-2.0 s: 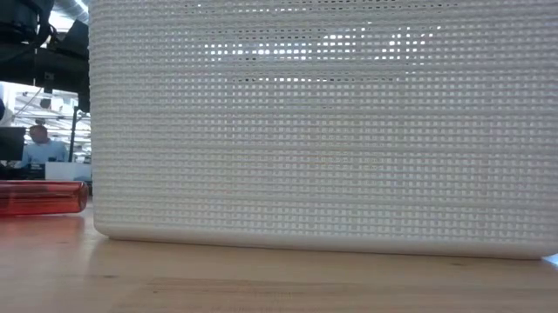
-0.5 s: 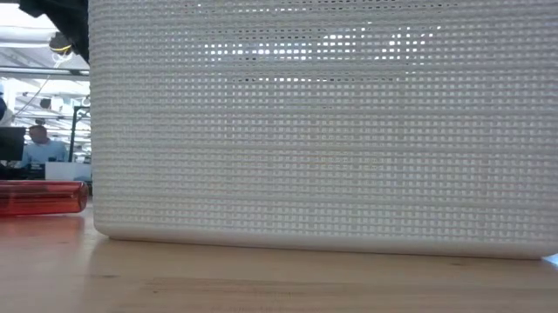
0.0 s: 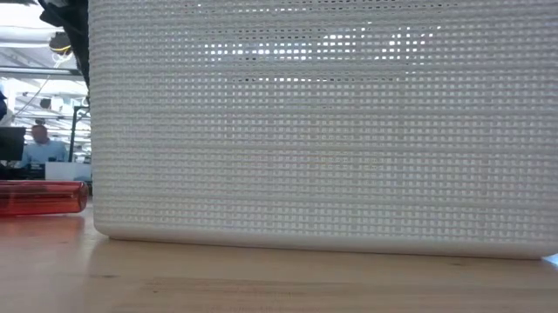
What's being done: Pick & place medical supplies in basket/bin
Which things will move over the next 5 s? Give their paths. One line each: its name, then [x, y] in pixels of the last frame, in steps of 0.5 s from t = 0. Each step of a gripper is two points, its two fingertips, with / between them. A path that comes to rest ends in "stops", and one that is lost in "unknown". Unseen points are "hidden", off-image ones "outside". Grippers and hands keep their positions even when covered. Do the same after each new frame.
left gripper: outside outside outside outside outside outside [293, 113]/[316, 115] [299, 149]/[321, 153] [295, 165]/[315, 171] [294, 138]/[308, 144] [295, 74]/[309, 78]

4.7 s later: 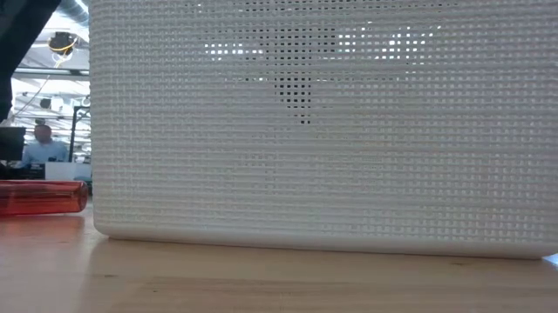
left gripper: [296, 120]/[308, 124] [295, 43]/[310, 47] outside outside outside outside outside outside outside outside outside

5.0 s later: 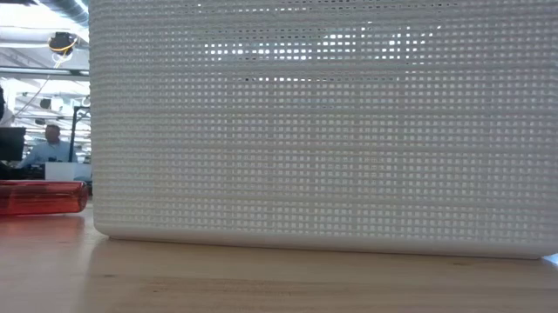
white woven plastic basket: [328, 122] [328, 122] [328, 122] [357, 122] stops
right gripper: outside outside [246, 71]/[260, 78] [235, 118]/[251, 123] [239, 148]/[256, 151] [238, 148]/[256, 151] [237, 136]/[255, 139] outside outside [49, 145]/[58, 147] [0, 185]/[8, 182]

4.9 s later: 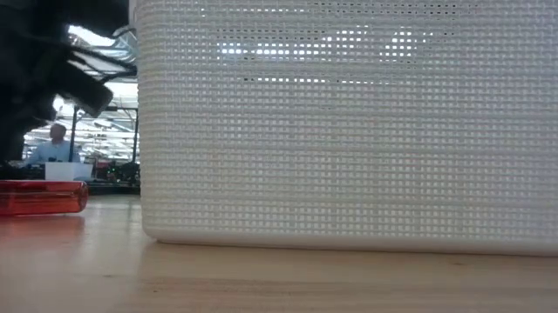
right gripper: [0, 184]/[9, 181] [0, 190]/[5, 185] [0, 196]/[1, 190] outside outside outside outside outside outside outside outside

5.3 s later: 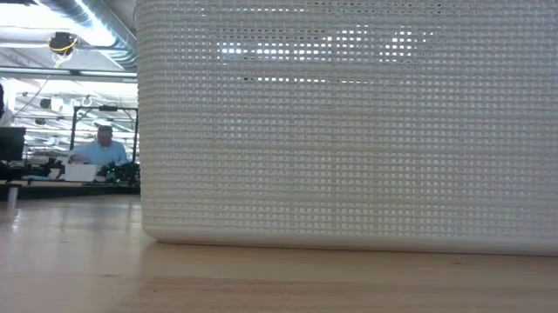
red translucent bottle: hidden hidden hidden hidden hidden hidden [332, 108] [347, 140] [340, 132] [341, 147] [337, 165]
right gripper: outside outside outside outside outside outside [340, 94]/[360, 98] [347, 130]/[369, 136] [342, 123]/[362, 126] [342, 139]/[362, 142] [340, 156]/[361, 160]

